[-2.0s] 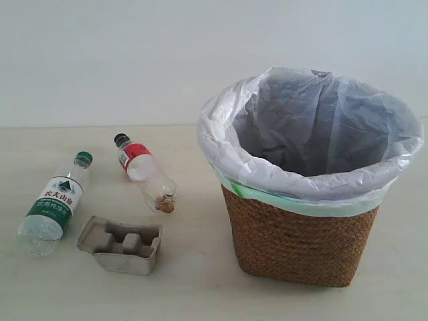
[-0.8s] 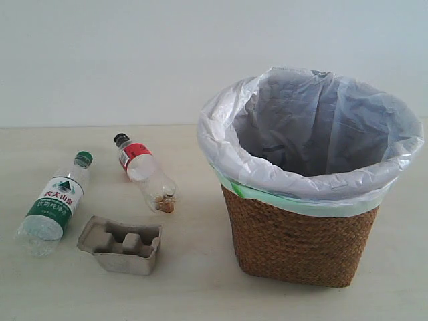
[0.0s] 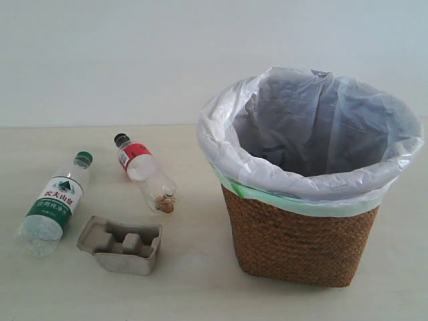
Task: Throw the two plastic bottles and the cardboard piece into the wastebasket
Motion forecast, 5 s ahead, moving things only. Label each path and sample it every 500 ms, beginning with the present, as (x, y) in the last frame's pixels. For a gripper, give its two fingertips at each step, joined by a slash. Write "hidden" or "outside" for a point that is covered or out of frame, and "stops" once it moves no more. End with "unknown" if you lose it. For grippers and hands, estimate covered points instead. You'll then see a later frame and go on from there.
robot's left gripper: outside outside outside/(14, 102) (14, 168)/(52, 166) (13, 183)/(50, 181) (21, 216)/(57, 214) (27, 219)/(62, 217) (31, 236)/(66, 233) (35, 233)/(66, 231) (44, 152)/(74, 154) outside

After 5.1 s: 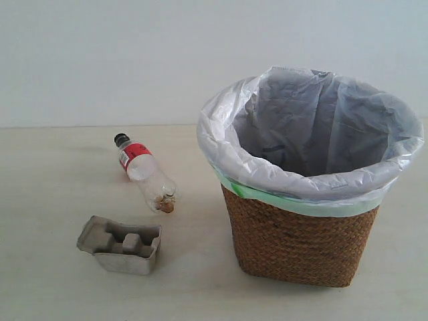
robot's left gripper: outside (47, 79)/(88, 84) (23, 40)/(64, 43) outside outside outside (46, 97)/(103, 113) (74, 169)/(104, 202) (105, 163)/(108, 215) (116, 175)/(108, 229) (131, 180)/(129, 231)

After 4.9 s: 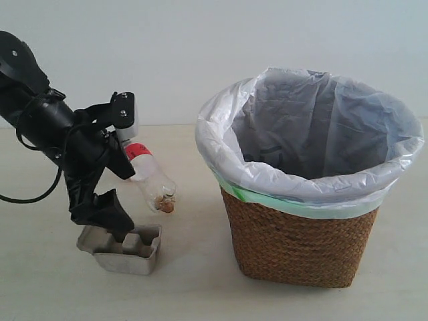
robot's left gripper: (132, 178)/(130, 228) (128, 211)/(121, 247) (127, 229)/(121, 263) (119, 224)/(111, 259) (125, 215)/(119, 254) (126, 222)/(112, 264) (129, 221)/(113, 265) (135, 233)/(118, 276) (139, 228)/(125, 271) (133, 240)/(118, 283) (129, 250)/(122, 270)

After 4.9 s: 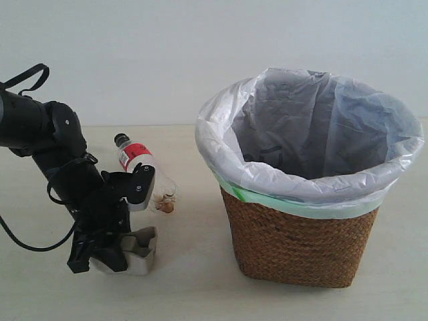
cardboard egg carton piece: (120, 249) (126, 247) (120, 230) (61, 191) (1, 151) (165, 25) (86, 92) (102, 90) (44, 96) (149, 38) (60, 97)
robot's left gripper: (130, 250)/(122, 270) (136, 248)/(131, 268) (124, 238)/(137, 247) (98, 183)/(116, 185) outside (184, 24)/(198, 4) (91, 99)/(115, 96) (129, 91)/(154, 91) (23, 95)/(53, 100) (196, 55)/(213, 40) (20, 111)/(48, 117)

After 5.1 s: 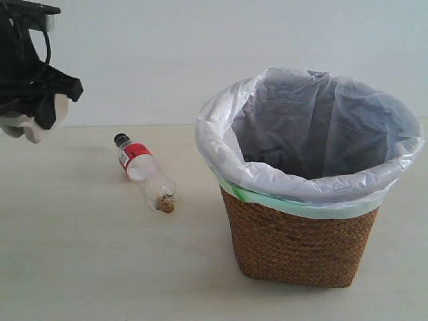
red-label cola bottle: (147, 175) (147, 175) (147, 175) (147, 175) (147, 175) (147, 175) (147, 175) (123, 157) (82, 128) (42, 99) (42, 84)
robot's left gripper: (21, 116)/(48, 123) (197, 2)/outside (54, 42)/(105, 39) (64, 112)/(121, 93) (107, 155)/(156, 129) (131, 167)/(173, 142) (131, 182)/(174, 156) (135, 197)/(170, 175) (116, 182)/(140, 175) (28, 121)/(62, 120) outside/(18, 142)

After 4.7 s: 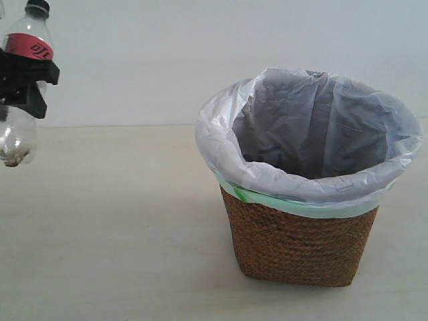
red-label cola bottle: (23, 88) (54, 81) (85, 74) (113, 28) hidden (151, 3) (240, 100) (297, 162) stops
robot's left gripper: (3, 116)/(38, 114) outside/(19, 162) outside (133, 4)/outside outside (4, 152)/(31, 140) outside (76, 59)/(118, 39) (0, 156)/(5, 157) outside/(3, 138) outside

